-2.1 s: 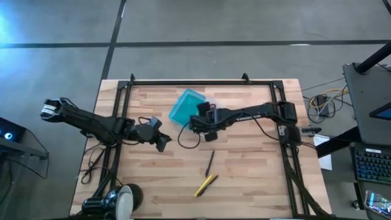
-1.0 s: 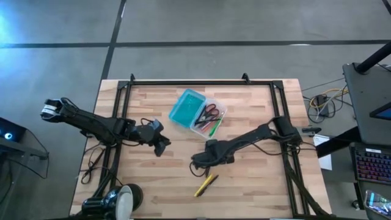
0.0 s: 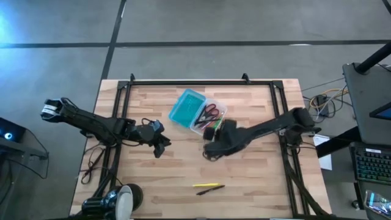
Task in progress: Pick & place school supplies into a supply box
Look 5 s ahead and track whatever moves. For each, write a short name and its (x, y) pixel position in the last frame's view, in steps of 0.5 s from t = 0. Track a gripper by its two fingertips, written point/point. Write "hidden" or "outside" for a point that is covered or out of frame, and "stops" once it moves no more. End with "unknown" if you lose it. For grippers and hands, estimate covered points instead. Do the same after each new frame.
yellow pen: (206, 185) (206, 185) (206, 185) hidden hidden hidden (213, 123) (210, 121) stops
robot's left gripper: (170, 141)/(171, 143) (171, 141)/(172, 143) (171, 141)/(172, 143) (171, 141)/(172, 143) (171, 141)/(172, 143) (171, 141)/(172, 143) (171, 141)/(172, 143) (171, 141)/(172, 143) (182, 155)/(182, 158) (202, 175)/(202, 178) (212, 192)/(212, 195)
robot's right gripper: (219, 131)/(220, 131) (212, 112)/(213, 112) (208, 117)/(214, 117) (208, 169)/(210, 163) (206, 188)/(207, 183) (206, 184)/(206, 182) (210, 143)/(210, 143) (209, 116)/(213, 117) (216, 139)/(221, 136) (242, 158)/(247, 155) (250, 165)/(256, 162)

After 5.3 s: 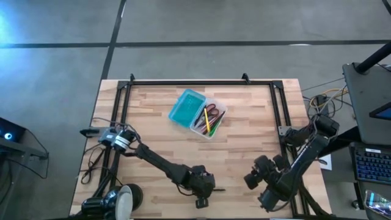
black pen: (211, 192) (211, 184) (212, 177) (212, 169) (212, 169) (212, 169) (212, 160) (210, 137) (209, 119) stops
robot's left gripper: (210, 189)/(210, 193) (206, 172)/(206, 173) (214, 162)/(215, 162) (215, 146)/(215, 146) (212, 163)/(213, 168) (209, 167)/(210, 171) (208, 168)/(208, 168) (216, 136)/(216, 136) (207, 117)/(209, 118) (197, 106)/(201, 109) (172, 96)/(176, 96)
robot's right gripper: (253, 167)/(258, 163) (254, 166)/(259, 162) (256, 160)/(262, 158) (257, 157)/(263, 154) (257, 156)/(263, 154) (256, 158)/(262, 155) (256, 157)/(262, 154) (257, 157)/(262, 154) (256, 158)/(262, 155) (247, 159)/(252, 156) (232, 134)/(233, 134)

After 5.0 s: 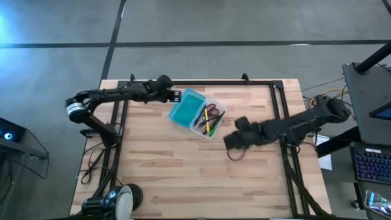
supply box with teal lid: (198, 114) (198, 114) (198, 114) (198, 114) (200, 113) (204, 111) (207, 112) (208, 114) (209, 115) (209, 116) (207, 119)
robot's left gripper: (172, 96)/(176, 96) (169, 101)/(172, 101) (174, 103)/(174, 103) (173, 105)/(173, 105) (179, 101)/(179, 101) (189, 93)/(189, 93) (202, 96)/(202, 96) (206, 109)/(206, 109) (207, 113)/(207, 113) (207, 115)/(207, 115) (206, 120)/(206, 120)
robot's right gripper: (232, 134)/(233, 134) (227, 124)/(227, 124) (225, 125)/(225, 125) (222, 127)/(222, 127) (222, 127)/(222, 127) (223, 125)/(223, 125) (222, 121)/(222, 121) (227, 123)/(227, 123) (224, 122)/(224, 122) (223, 121)/(223, 121) (227, 116)/(227, 116)

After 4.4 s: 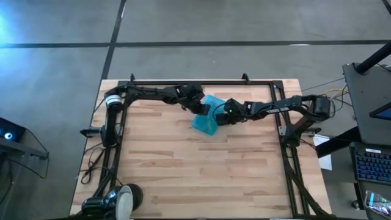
supply box with teal lid: (210, 116) (207, 117) (208, 124) (207, 126) stops
robot's left gripper: (207, 115)/(207, 115) (204, 117)/(204, 117) (194, 114)/(194, 114) (193, 130)/(193, 130) (189, 131)/(189, 131) (189, 114)/(189, 114) (168, 107)/(168, 107) (160, 117)/(160, 117) (149, 115)/(149, 115) (154, 121)/(154, 121) (156, 123)/(156, 123)
robot's right gripper: (222, 121)/(222, 121) (228, 116)/(228, 116) (224, 117)/(224, 117) (219, 118)/(219, 118) (222, 119)/(222, 119) (230, 109)/(230, 109) (247, 109)/(247, 109) (251, 111)/(251, 111) (256, 116)/(256, 116) (248, 123)/(248, 123) (247, 120)/(247, 120)

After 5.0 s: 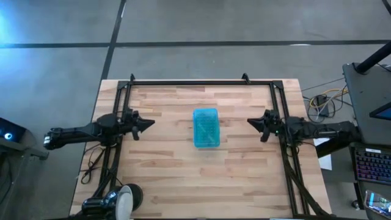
robot's right gripper: (247, 120)/(247, 120) (248, 116)/(248, 116) (248, 116)/(248, 116) (248, 116)/(248, 116) (248, 116)/(248, 116) (248, 116)/(248, 116) (248, 116)/(248, 116) (248, 134)/(248, 134) (247, 130)/(247, 130) stops

